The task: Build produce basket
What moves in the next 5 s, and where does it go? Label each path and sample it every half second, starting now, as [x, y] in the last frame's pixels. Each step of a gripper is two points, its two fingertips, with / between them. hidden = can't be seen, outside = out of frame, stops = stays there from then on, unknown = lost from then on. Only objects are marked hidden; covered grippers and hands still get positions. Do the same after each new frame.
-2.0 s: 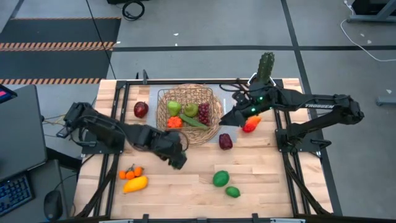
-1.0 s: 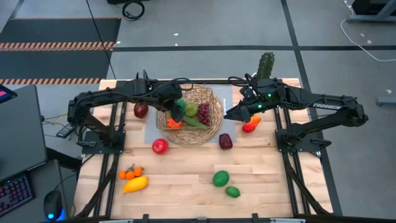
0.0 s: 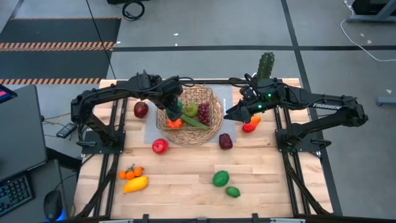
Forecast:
large green lime: [176, 107] [179, 103] [182, 99] [182, 97] [181, 98] [182, 99] [183, 100] [184, 101] [190, 100] [191, 100] [193, 109]
robot's left gripper: [169, 104]/[177, 113] [169, 100]/[175, 112] [176, 94]/[183, 105] [176, 95]/[184, 105] [175, 97]/[184, 105] [173, 100]/[182, 108] [173, 101]/[182, 109] [178, 102]/[188, 108] [183, 99]/[193, 106] [185, 98]/[195, 105] [188, 97]/[197, 106]

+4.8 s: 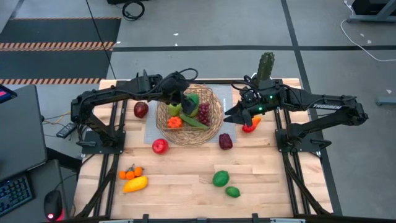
large green lime: [191, 101] [196, 120] [197, 120] hidden hidden [197, 120] stops
robot's left gripper: [186, 98]/[195, 106] [188, 95]/[198, 103] [189, 98]/[199, 107] [208, 114]/[214, 122] [217, 121]/[222, 131] [215, 141]/[219, 150] [213, 149]/[216, 160] [210, 156]/[213, 168] [208, 162]/[211, 174] [206, 168]/[208, 180] [206, 167]/[209, 179]
robot's right gripper: [224, 120]/[225, 114] [223, 118]/[224, 113] [224, 118]/[227, 114] [227, 130]/[232, 125] [237, 151]/[238, 142] [248, 170]/[247, 158] [248, 179]/[249, 168] [239, 198]/[238, 185] [236, 203]/[236, 188] [235, 199]/[235, 185] [232, 196]/[233, 182]

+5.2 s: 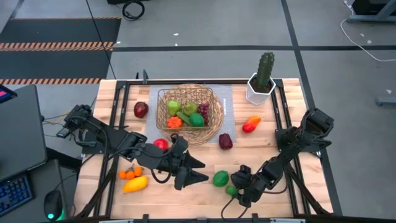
small green lime: [233, 191] [235, 193] [235, 186] [226, 148] [219, 135] [211, 128] [205, 122] stops
robot's left gripper: [205, 167]/[209, 178] [205, 166]/[208, 178] [205, 166]/[208, 178] [206, 165]/[209, 177] [206, 165]/[209, 177] [206, 164]/[210, 176] [205, 164]/[209, 176] [197, 162]/[203, 175] [194, 150]/[202, 161] [144, 159]/[154, 172] [138, 154]/[146, 169]
robot's right gripper: [233, 197]/[234, 183] [234, 195]/[235, 186] [240, 197]/[240, 190] [227, 157]/[228, 150] [208, 121]/[211, 117] [199, 114]/[203, 108] [200, 114]/[204, 107] [217, 142]/[220, 132] [233, 140]/[238, 130] [234, 141]/[238, 133] [230, 148]/[234, 139]

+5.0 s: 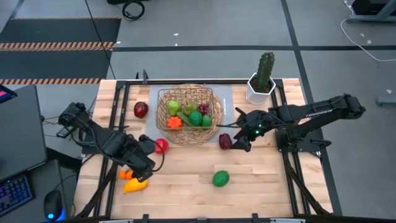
tangerine cluster: [131, 173] [131, 173] [131, 173] [131, 173] [131, 171] [131, 170] [135, 165] [154, 147] [172, 130] [183, 119] [181, 120]
robot's left gripper: [138, 154]/[146, 169] [135, 144]/[142, 156] [131, 157]/[138, 167] [130, 165]/[133, 177] [128, 164]/[131, 175] [130, 163]/[134, 173] [138, 168]/[140, 171] [152, 137]/[155, 142] [170, 101]/[174, 107] [171, 105]/[180, 116] [156, 126]/[164, 139]
robot's right gripper: [230, 148]/[234, 139] [232, 154]/[235, 144] [233, 157]/[235, 146] [230, 151]/[235, 144] [228, 148]/[236, 144] [228, 147]/[235, 143] [228, 146]/[234, 140] [227, 142]/[233, 136] stops

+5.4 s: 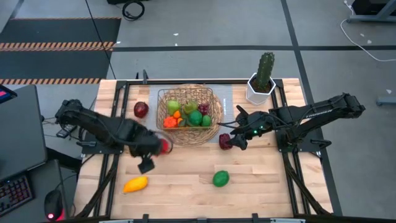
yellow mango: [136, 184] [136, 184] [136, 184] [137, 184] [145, 180] [166, 151] [175, 109] [182, 118] stops
robot's left gripper: [141, 152]/[148, 167] [127, 171]/[135, 184] [131, 177]/[138, 189] [132, 177]/[139, 190] [142, 182]/[147, 190] [170, 145]/[175, 154] [172, 103]/[180, 112] [163, 112]/[172, 123] [152, 129]/[162, 142] [154, 140]/[166, 148] [153, 143]/[166, 150]

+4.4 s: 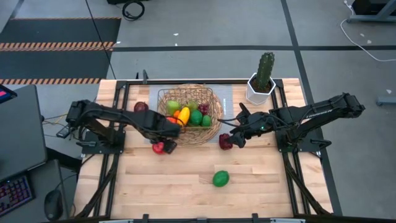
bright red pomegranate: [160, 146] [160, 146] [161, 147] [163, 148] [165, 151] [171, 151] [189, 140] [187, 123] [186, 105] [201, 101] [200, 100]
robot's left gripper: [154, 139]/[166, 148] [153, 142]/[166, 149] [154, 142]/[167, 149] [157, 143]/[170, 150] [160, 145]/[172, 151] [165, 146]/[176, 152] [187, 129]/[197, 136] [183, 97]/[194, 104] [180, 96]/[191, 105] [178, 99]/[191, 108] [179, 99]/[192, 109]

